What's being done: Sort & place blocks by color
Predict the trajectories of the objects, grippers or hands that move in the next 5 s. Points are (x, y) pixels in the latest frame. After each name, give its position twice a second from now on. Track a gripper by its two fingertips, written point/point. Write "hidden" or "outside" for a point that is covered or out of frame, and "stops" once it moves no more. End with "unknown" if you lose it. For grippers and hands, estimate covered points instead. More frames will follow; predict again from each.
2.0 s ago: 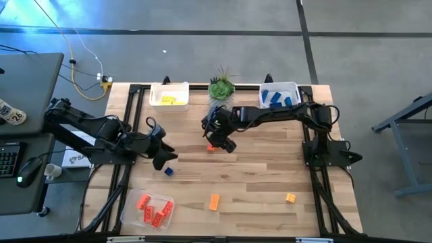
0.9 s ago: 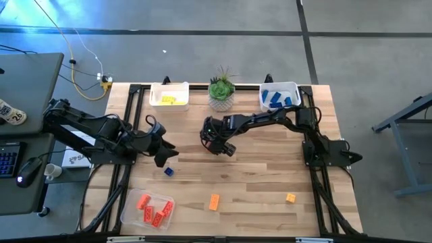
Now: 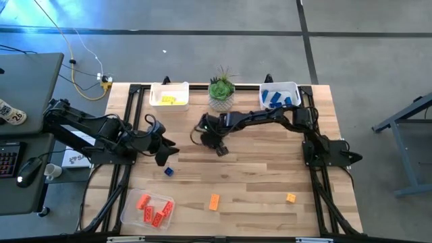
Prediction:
red block: hidden (198, 119) (194, 107) (191, 107) (187, 104) (186, 99) (187, 92) (186, 94) (183, 92) (184, 99) (169, 144)
robot's left gripper: (176, 145)/(179, 150) (176, 144)/(179, 151) (176, 134)/(181, 142) (184, 111)/(190, 121) (186, 99)/(192, 110) (188, 97)/(193, 108) (188, 97)/(192, 107) (188, 91)/(192, 102) (188, 90)/(191, 98) (190, 99)/(191, 104) (173, 145)/(173, 149)
robot's right gripper: (209, 147)/(208, 143) (195, 123)/(195, 118) (191, 109)/(191, 104) (184, 107)/(183, 102) (181, 104)/(181, 99) (180, 99)/(180, 93) (182, 94)/(182, 89) (181, 97)/(182, 92) (178, 96)/(179, 91) (180, 103)/(182, 93) (184, 107)/(186, 96)

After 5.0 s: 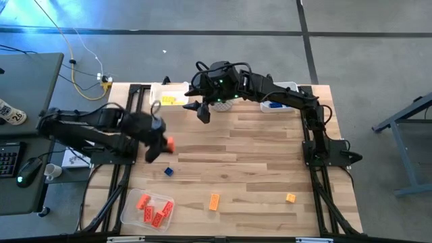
red block: (169, 144) (151, 182) (147, 199) (157, 201) stops
robot's left gripper: (173, 145)/(173, 149) (150, 182)/(149, 187) (141, 195)/(139, 205) (151, 185)/(150, 195) (166, 163)/(169, 171) (166, 164)/(174, 169) (167, 166)/(174, 171) (165, 167)/(173, 171) (165, 168)/(172, 173) (165, 169)/(170, 173) (174, 162)/(177, 165)
robot's right gripper: (184, 107)/(186, 96) (187, 110)/(189, 100) (187, 110)/(189, 100) (190, 112)/(191, 102) (190, 112)/(192, 101) (192, 113)/(194, 103) stops

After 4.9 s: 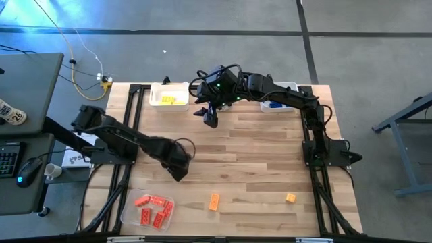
small blue block: hidden hidden (186, 118) (183, 101) (181, 96) (181, 94) (182, 93) (183, 91) hidden hidden hidden
robot's left gripper: (171, 165)/(174, 168) (186, 142)/(188, 145) (189, 118)/(189, 120) (187, 101)/(185, 101) (185, 98)/(183, 98) (185, 94)/(182, 95) (187, 94)/(184, 94) (187, 92)/(184, 93) (190, 90)/(185, 92) (188, 86)/(184, 89) (188, 80)/(185, 85)
robot's right gripper: (195, 114)/(196, 104) (196, 118)/(196, 107) (193, 117)/(192, 105) (187, 110)/(186, 98) (180, 100)/(181, 87) (180, 100)/(180, 87) (179, 97)/(180, 86) (180, 95)/(180, 88) (183, 93)/(184, 86) (193, 92)/(195, 85) (216, 87)/(219, 82)

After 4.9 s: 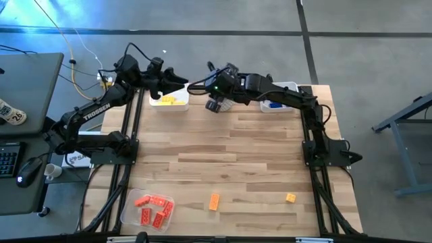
robot's left gripper: (188, 82)/(184, 86) (188, 75)/(187, 82) (188, 78)/(188, 85) (188, 78)/(188, 85) (184, 76)/(187, 83) (180, 76)/(184, 83) (179, 78)/(183, 85) stops
robot's right gripper: (211, 88)/(214, 82) (242, 83)/(246, 78) (261, 89)/(264, 85) (276, 95)/(281, 92) (275, 94)/(282, 91) (267, 101)/(275, 99) (264, 114)/(271, 109) (273, 138)/(281, 136) (280, 160)/(288, 157) (283, 182)/(290, 174) (287, 200)/(292, 191)

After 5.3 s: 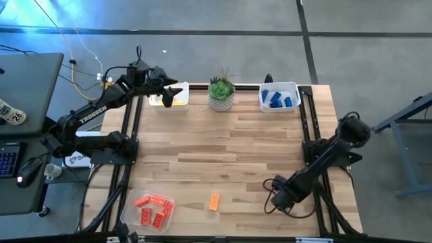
small yellow block: hidden hidden hidden hidden hidden (223, 126) (221, 108) (215, 102) (208, 100) (204, 102) (200, 104)
robot's left gripper: (178, 82)/(182, 90) (180, 85)/(184, 93) (180, 85)/(184, 92) (180, 85)/(184, 93) (181, 86)/(185, 93) (183, 89)/(187, 97) (186, 90)/(189, 98) (193, 88)/(194, 97) (198, 93)/(199, 106) (200, 99)/(200, 111) (200, 99)/(200, 111)
robot's right gripper: (288, 201)/(293, 192) (289, 204)/(293, 196) (288, 202)/(290, 198) (280, 202)/(282, 198) (255, 176)/(258, 173) (223, 138)/(226, 136) (217, 109)/(218, 107) (211, 100)/(212, 97) (204, 103)/(205, 101) (201, 106)/(202, 104) (197, 108)/(197, 107)

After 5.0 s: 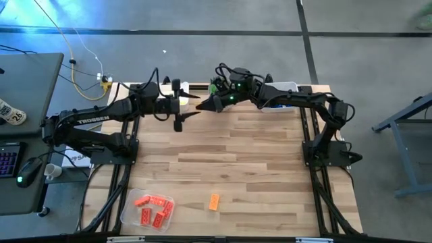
small yellow block: (200, 104) (198, 105) (189, 98) (179, 92) hidden hidden (184, 98) stops
robot's left gripper: (200, 99)/(200, 111) (200, 102)/(200, 107) (196, 100)/(196, 105) (177, 86)/(178, 91) (173, 88)/(176, 93) (169, 87)/(174, 94) (174, 96)/(180, 102) (174, 124)/(180, 129) (173, 137)/(179, 142) stops
robot's right gripper: (197, 108)/(197, 107) (196, 107)/(197, 106) (196, 105)/(199, 102) (198, 108)/(201, 105) (197, 120)/(200, 115) (199, 133)/(200, 127) (204, 147)/(203, 138) (211, 174)/(204, 164) (218, 197)/(209, 191) (220, 200)/(211, 196) (219, 202)/(210, 198)

